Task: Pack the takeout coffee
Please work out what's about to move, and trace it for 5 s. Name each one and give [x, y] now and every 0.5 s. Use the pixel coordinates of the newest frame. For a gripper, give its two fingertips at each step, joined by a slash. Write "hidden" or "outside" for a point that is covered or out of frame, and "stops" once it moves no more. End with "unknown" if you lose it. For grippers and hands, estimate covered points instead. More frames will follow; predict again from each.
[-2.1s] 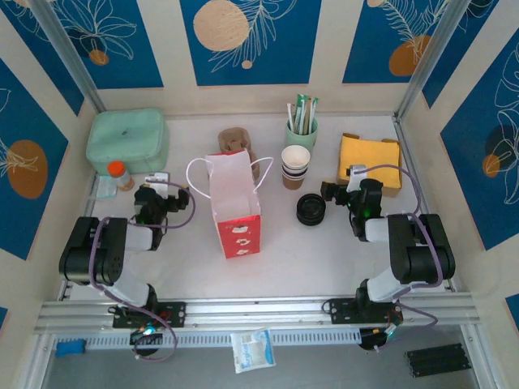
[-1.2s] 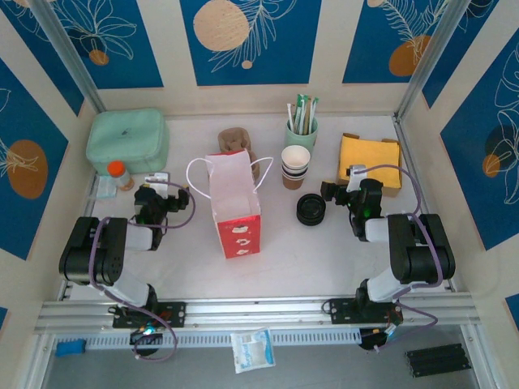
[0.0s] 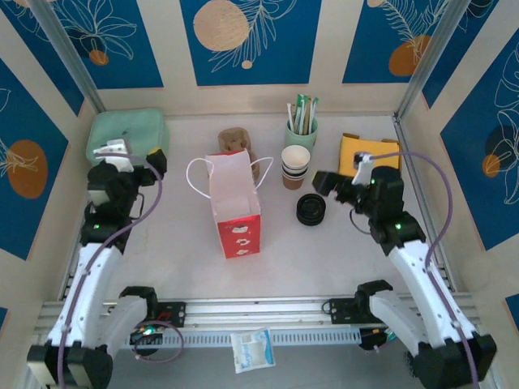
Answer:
red and white paper bag: [234, 203] [234, 203] [234, 203] [234, 203] [234, 203] [221, 197] [194, 186] [187, 184] stops
robot's left gripper: [123, 155]/[155, 149] [152, 153]/[179, 150] [179, 170]/[205, 170] [182, 171]/[205, 171] [189, 168]/[199, 168] [178, 164]/[179, 164] [155, 159]/[158, 158] [139, 159]/[161, 156] [128, 148]/[163, 142] [170, 130]/[201, 126] [240, 158]/[273, 166]
robot's right gripper: [317, 173]/[341, 177] [293, 235]/[314, 232] [275, 258]/[297, 252] [269, 256]/[291, 250] [264, 257]/[286, 250] [245, 242]/[264, 235] [213, 222]/[230, 214] [210, 222]/[229, 213] [218, 210]/[241, 196] [269, 167]/[295, 161] [314, 151]/[333, 157]

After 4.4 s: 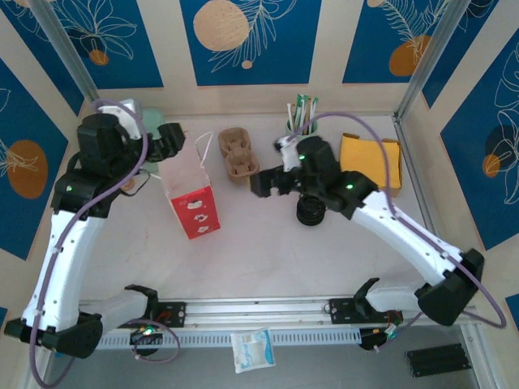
black paper cup: hidden hidden [295, 161] [295, 160] [294, 158] [295, 153] [295, 154] [294, 160] [282, 209] [281, 224] [281, 224]
robot's left gripper: [147, 135]/[179, 129] [232, 145]/[265, 151] [246, 185]/[277, 192] [248, 183]/[279, 191] [246, 183]/[277, 190] [246, 183]/[277, 190] [246, 183]/[277, 190] [237, 178]/[268, 185] [234, 184]/[264, 191] [237, 194]/[267, 201] [241, 194]/[271, 202]
robot's right gripper: [253, 179]/[279, 170] [308, 152]/[330, 157] [313, 145]/[323, 150] [302, 151]/[315, 153] [307, 153]/[312, 154] [310, 151]/[310, 151] [315, 138]/[315, 139] [318, 144]/[318, 144] [297, 205]/[297, 205] [296, 216]/[296, 216] [295, 216]/[298, 215]

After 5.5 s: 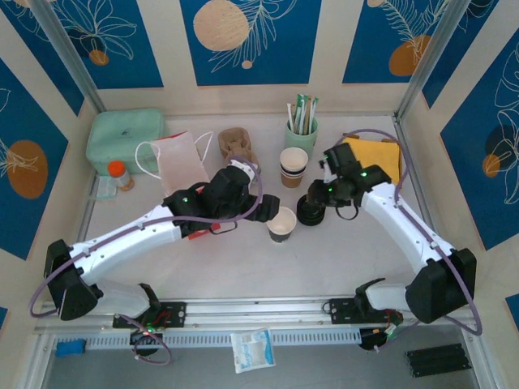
robot's left gripper: [245, 194]/[274, 202] [261, 197]/[288, 204] stops
robot's right gripper: [313, 198]/[325, 199] [323, 202]/[333, 203] [320, 199]/[329, 201] [321, 202]/[326, 202] [324, 201]/[324, 201] [310, 197]/[320, 198] [295, 208]/[309, 207] [305, 203]/[318, 203] stops

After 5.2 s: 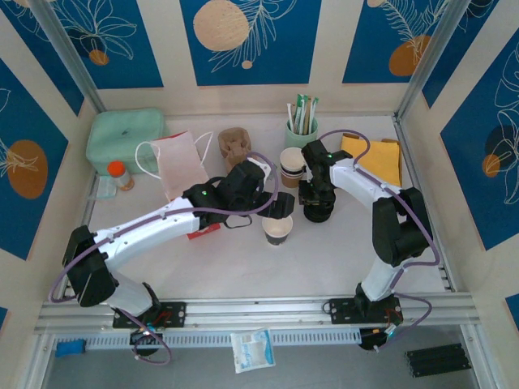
black cup lid: [319, 203] [321, 200] [322, 189] [313, 166] [300, 147] [291, 136] [287, 137] [283, 138] [283, 139] [283, 141] [281, 150]
robot's left gripper: [262, 195]/[289, 201] [262, 195]/[289, 201] [262, 195]/[289, 201] [265, 180]/[293, 184] [261, 158]/[279, 149] [269, 142]/[275, 126] [275, 141]/[278, 123] [280, 142]/[280, 123] [281, 140]/[279, 124] [280, 140]/[279, 126] [273, 150]/[279, 139]
robot's right gripper: [306, 203]/[314, 202] [309, 203]/[312, 203] [313, 192]/[315, 192] [302, 161]/[303, 162] [295, 137]/[295, 138] [293, 131]/[293, 132] [287, 133]/[287, 133] [284, 134]/[284, 134] [283, 135]/[283, 135] [283, 135]/[283, 136] [296, 145]/[297, 147]

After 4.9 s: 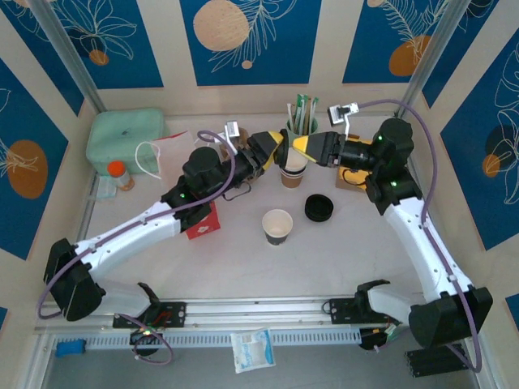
black cup lid: [281, 148] [278, 164] [277, 197] [277, 208] [278, 216] [279, 220] stops
robot's left gripper: [275, 148]/[279, 136] [267, 158]/[283, 154] [266, 188]/[287, 194] [266, 202]/[287, 212] [269, 208]/[289, 219] [270, 210]/[289, 220] [271, 210]/[291, 220] [270, 212]/[290, 222] [267, 213]/[290, 225] [264, 211]/[292, 225] [265, 201]/[294, 213]
robot's right gripper: [294, 141]/[294, 143] [297, 184]/[306, 187] [299, 223]/[312, 225] [301, 230]/[315, 232] [301, 230]/[316, 232] [301, 230]/[316, 232] [301, 230]/[316, 232] [302, 229]/[317, 232] [302, 229]/[317, 231] [303, 229]/[318, 232] [303, 224]/[318, 227]

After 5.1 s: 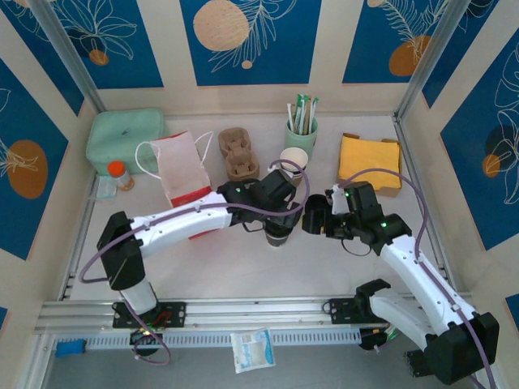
robot's left gripper: [264, 198]/[293, 210] [237, 208]/[267, 214] [237, 217]/[266, 222] [238, 221]/[266, 226] [238, 224]/[266, 228] [238, 226]/[266, 229] [236, 227]/[264, 231] [241, 214]/[269, 219] [244, 215]/[273, 220] stops
robot's right gripper: [303, 223]/[318, 226] [296, 220]/[311, 223] [288, 223]/[304, 224] [287, 222]/[303, 223] [287, 224]/[303, 225] [287, 224]/[302, 226] [284, 209]/[300, 212] [298, 222]/[312, 225] [295, 225]/[308, 228] [294, 225]/[307, 228] [291, 222]/[304, 225]

